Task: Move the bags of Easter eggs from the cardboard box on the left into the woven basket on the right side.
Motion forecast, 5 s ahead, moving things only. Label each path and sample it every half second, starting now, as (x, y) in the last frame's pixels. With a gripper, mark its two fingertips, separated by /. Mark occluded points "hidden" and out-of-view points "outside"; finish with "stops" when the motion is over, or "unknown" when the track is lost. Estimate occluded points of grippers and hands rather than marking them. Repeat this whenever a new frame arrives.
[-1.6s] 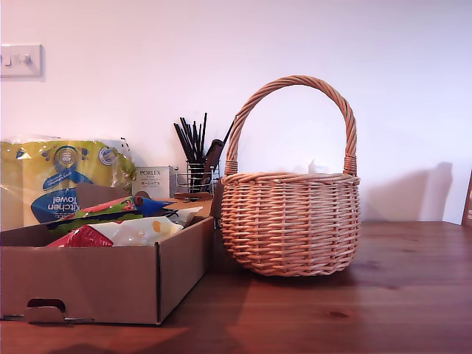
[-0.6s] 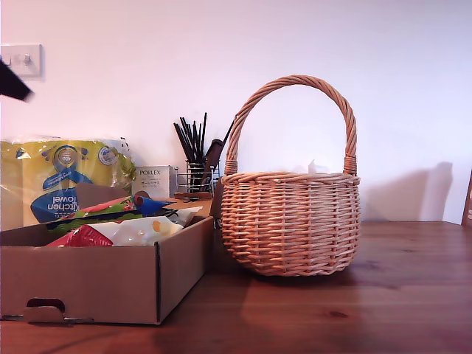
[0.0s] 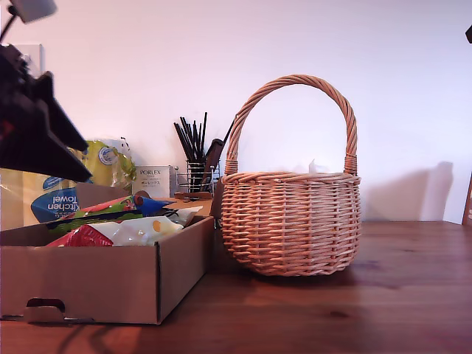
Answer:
green and blue bag of Easter eggs: (111, 215) (113, 216) (116, 216) (118, 215) (178, 156) (239, 96) (266, 124) (279, 151) (280, 138) hidden hidden
left gripper: (89, 179)/(86, 148) (104, 193)/(95, 170) (118, 207)/(104, 192) (125, 218)/(112, 211) (182, 162)/(171, 153) (239, 106)/(230, 95) (268, 130)/(262, 121) (283, 153)/(282, 145) (287, 140)/(285, 133) (288, 151)/(291, 148) (230, 74)/(236, 70)

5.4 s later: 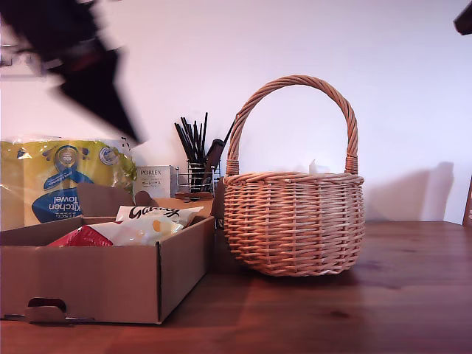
red and white bag of Easter eggs: (112, 242) (112, 242) (112, 242) (109, 246) (100, 245) (100, 217) (158, 117) (274, 73) (297, 135) (299, 148) (302, 192)
left gripper: (138, 145)/(142, 141) (93, 161)/(100, 156) (119, 237)/(127, 232) (112, 259)/(121, 252) (104, 264)/(110, 260) (110, 223)/(116, 219) (174, 95)/(179, 90) (289, 59)/(292, 55) (309, 134)/(314, 129) (310, 142)/(314, 136) (310, 162)/(307, 154)
right gripper: (460, 34)/(454, 24) (448, 27)/(441, 11) (448, 27)/(441, 11) (448, 27)/(441, 11) (448, 27)/(441, 11) (448, 27)/(441, 11) (448, 27)/(441, 11) (447, 26)/(441, 10) (445, 22)/(440, 7) stops

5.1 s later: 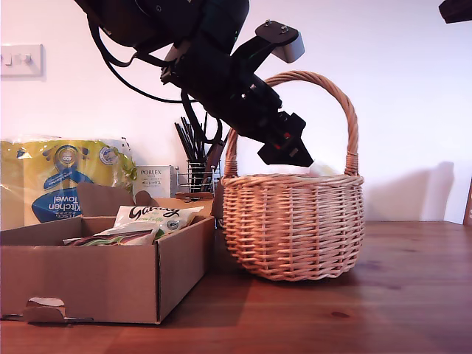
white and green Galaxy bag: (109, 249) (109, 249) (109, 249) (109, 249) (109, 249) (109, 249) (109, 249) (109, 249) (109, 249) (105, 250) (94, 250)
white and green Galaxy bag: (153, 230) (153, 230) (153, 230) (153, 230) (153, 230) (153, 230) (153, 230) (153, 230) (153, 230) (151, 230) (137, 227)
left gripper: (310, 166)/(305, 158) (285, 154)/(288, 149) (254, 128)/(258, 124) (135, 119)/(140, 114) (91, 139)/(96, 134) (83, 147)/(89, 142) (60, 166)/(66, 161) (63, 192)/(69, 188) (94, 223)/(100, 218) (94, 253)/(102, 247) (82, 254)/(89, 250)
right gripper: (445, 22)/(440, 7) (445, 22)/(440, 7) (450, 29)/(443, 14) (451, 30)/(443, 16) (445, 24)/(439, 10) (426, 9)/(420, 0) stops

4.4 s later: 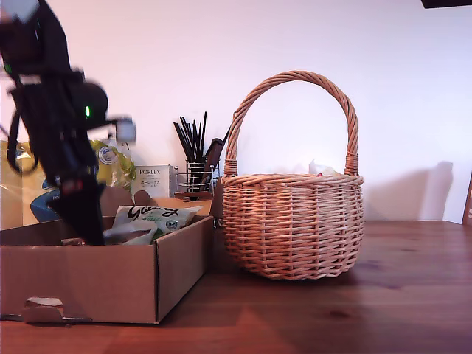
white and green Galaxy bag: (108, 250) (97, 250) (86, 249) (98, 220) (159, 175) (221, 130) (271, 100) (278, 131) (285, 161) (288, 179) (286, 179)
white and green Galaxy bag: (153, 230) (139, 228) (125, 226) (146, 230) (143, 231) (140, 232) stops
left gripper: (97, 252)/(104, 246) (84, 254)/(92, 249) (72, 255)/(80, 252) (93, 196)/(99, 194) (150, 149)/(156, 146) (207, 102)/(213, 99) (255, 73)/(261, 69) (268, 114)/(274, 109) (281, 155)/(287, 150) (292, 162)/(300, 156) (300, 118)/(312, 111)

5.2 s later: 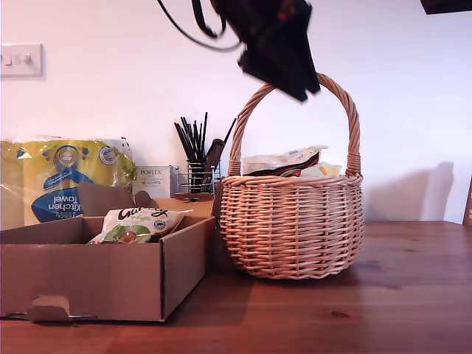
white and green Galaxy bag: (138, 232) (138, 232) (138, 232) (138, 232) (137, 233) (135, 235) (133, 236) (137, 211) (143, 180) (181, 134) (227, 85)
left gripper: (304, 100)/(317, 92) (239, 75)/(246, 71) (157, 114)/(163, 111) (141, 160)/(146, 155) (142, 189)/(149, 184) (142, 214)/(152, 210) (143, 240)/(156, 235) (145, 212)/(156, 208) (146, 172)/(155, 168) (179, 118)/(186, 113) (219, 60)/(225, 54)
right gripper: (426, 14)/(420, 0) (428, 18)/(421, 2) (433, 30)/(425, 15) (434, 42)/(426, 28) (433, 48)/(425, 34) (432, 51)/(424, 37) (431, 54)/(423, 40) stops

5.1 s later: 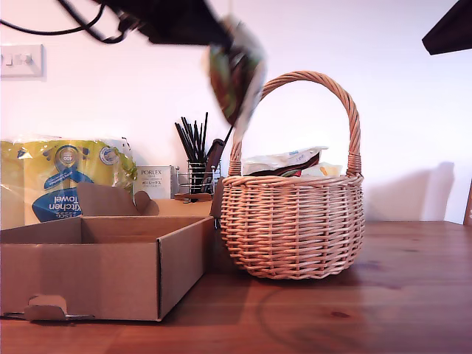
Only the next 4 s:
white and green Galaxy bag: (285, 178) (285, 178) (288, 182) (295, 185) stops
white and green Galaxy bag: (236, 75) (271, 111) (269, 135) (289, 145) (306, 159) (312, 164) stops
left gripper: (227, 49)/(232, 43) (265, 94)/(271, 88) (264, 126)/(269, 120) (285, 134)/(292, 129) (289, 145)/(305, 137) (283, 122)/(294, 115) (254, 91)/(259, 86) (143, 65)/(147, 58) (31, 38)/(35, 31)
right gripper: (431, 55)/(423, 41) (431, 55)/(423, 41) (431, 55)/(423, 41) (431, 55)/(423, 41) (431, 55)/(423, 41) (426, 46)/(419, 33) (422, 38)/(414, 25) outside outside

